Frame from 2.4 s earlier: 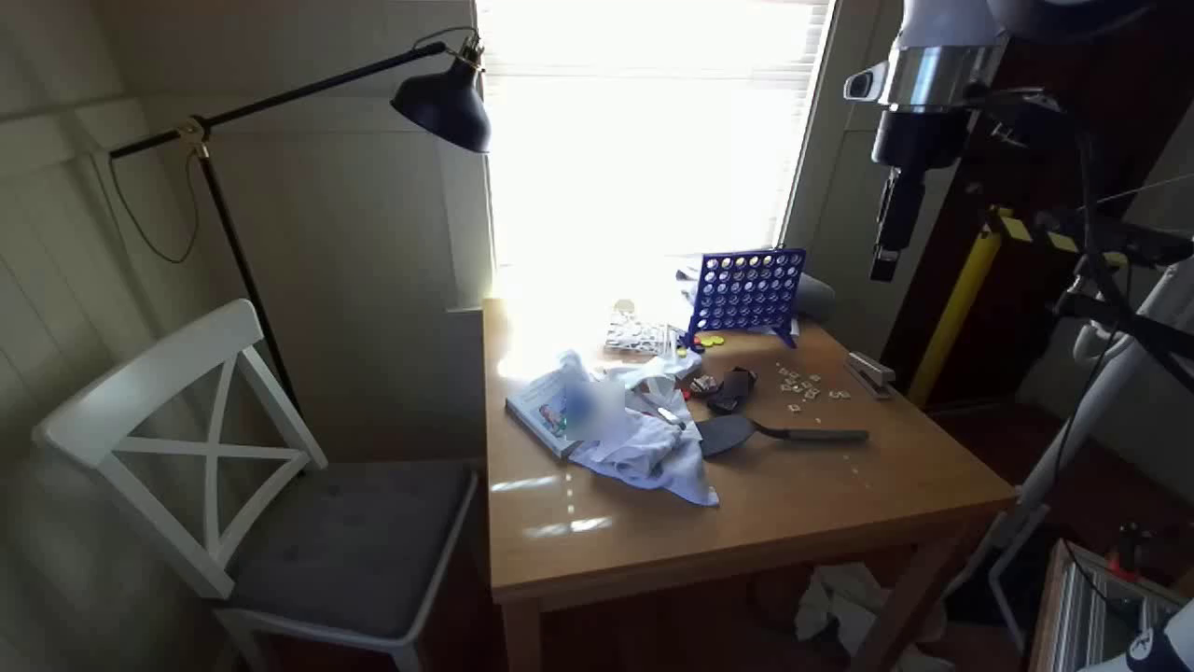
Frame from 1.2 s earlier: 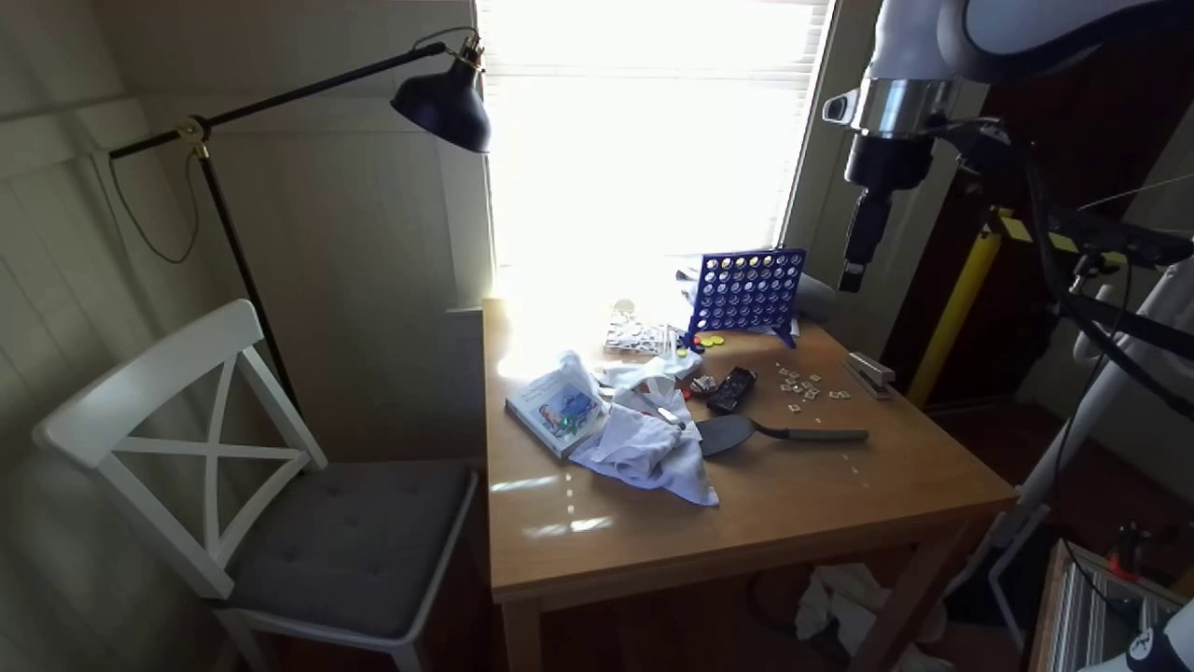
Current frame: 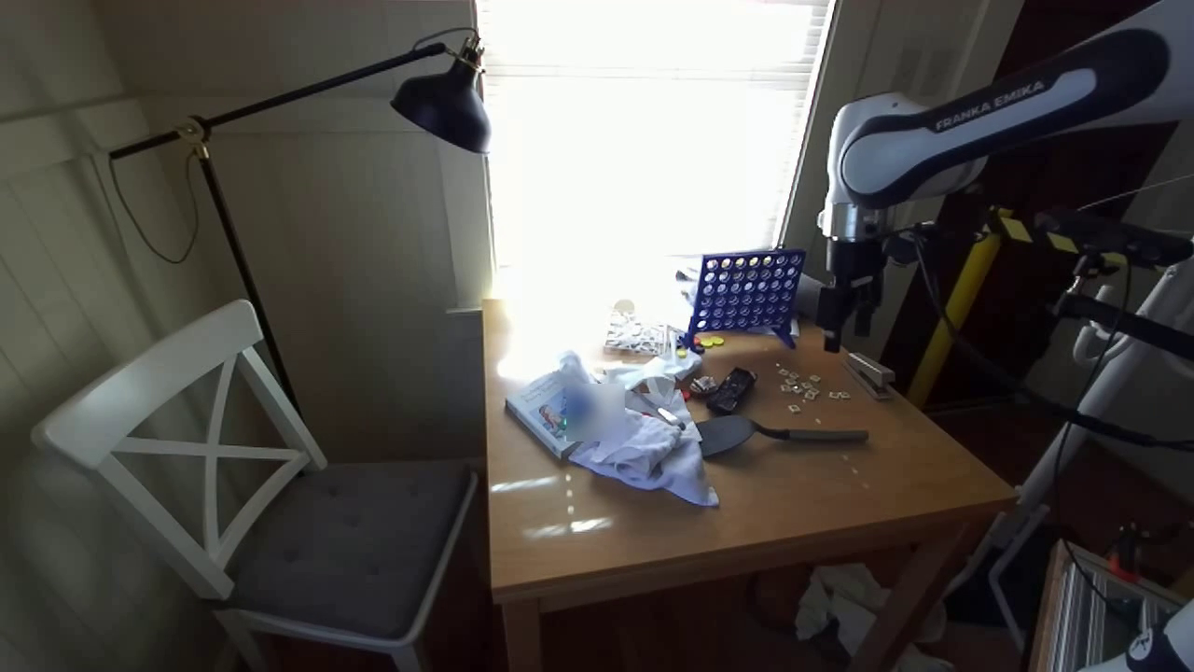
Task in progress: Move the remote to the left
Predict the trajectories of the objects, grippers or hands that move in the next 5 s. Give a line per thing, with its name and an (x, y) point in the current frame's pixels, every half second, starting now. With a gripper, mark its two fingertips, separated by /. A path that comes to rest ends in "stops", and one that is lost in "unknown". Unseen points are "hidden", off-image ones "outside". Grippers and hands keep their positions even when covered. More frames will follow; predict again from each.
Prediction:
gripper: (862, 334)/(835, 350) (865, 346)/(829, 357) (849, 361)/(803, 367) (823, 370)/(776, 368) (821, 369)/(775, 364) (797, 364)/(757, 352) (773, 382)/(734, 370) stops

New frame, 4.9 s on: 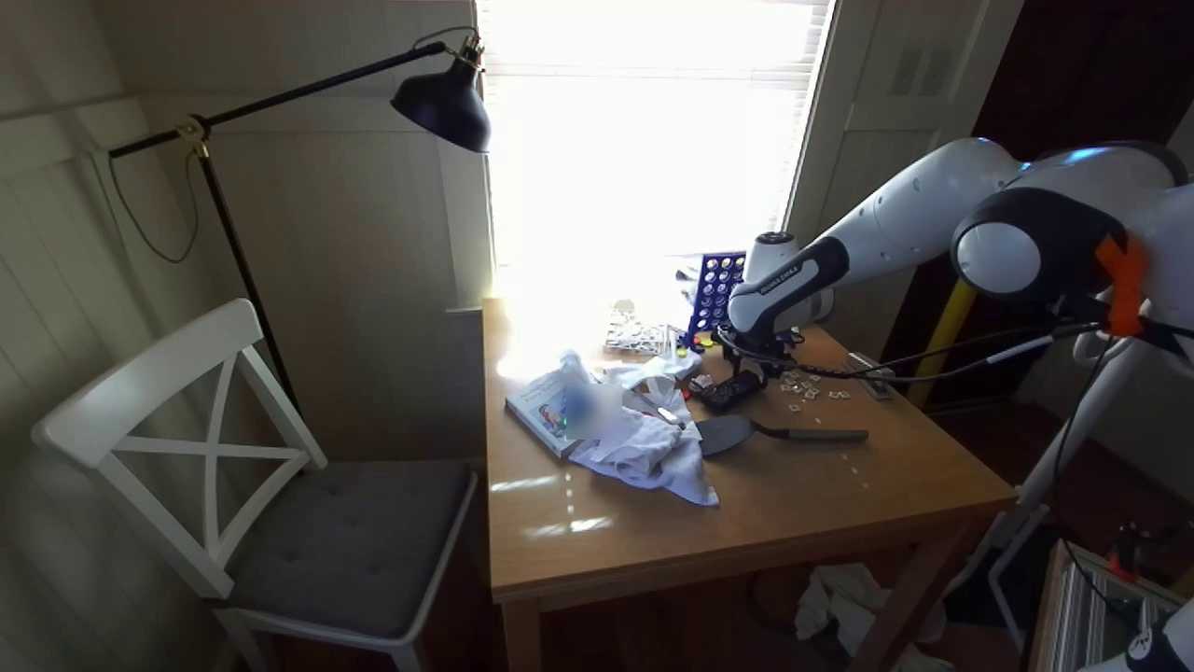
black remote control: (733, 390) (734, 391) (735, 392) (735, 392) (735, 392) (737, 392) (736, 385) (727, 356) (698, 361) (696, 367) (645, 390)
gripper: (764, 386)/(738, 376) (768, 364)/(741, 354) (763, 349)/(733, 340) (773, 352)/(739, 338) (778, 389)/(746, 369) (772, 397)/(747, 381) (769, 391)/(749, 378) (761, 349)/(738, 338) (712, 363)/(683, 355) (713, 366)/(683, 358) (654, 371)/(623, 371)

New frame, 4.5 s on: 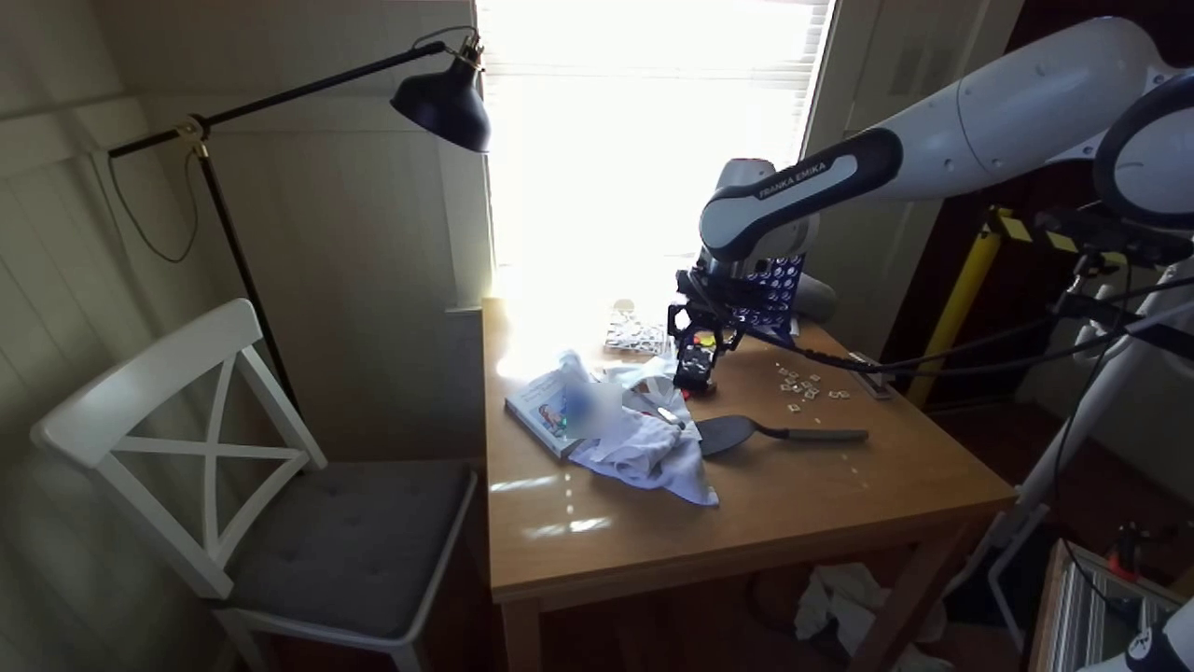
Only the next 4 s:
black remote control: (696, 368) (644, 391) (614, 405) (574, 420) (566, 441) (559, 468) (559, 489) (561, 499) (562, 502)
gripper: (712, 366)/(682, 359) (650, 371)/(619, 372) (609, 384)/(581, 393) (561, 389)/(533, 400) (571, 379)/(542, 388) (557, 438)/(526, 449) (560, 457)/(530, 468) (564, 467)/(534, 478) (567, 455)/(523, 472)

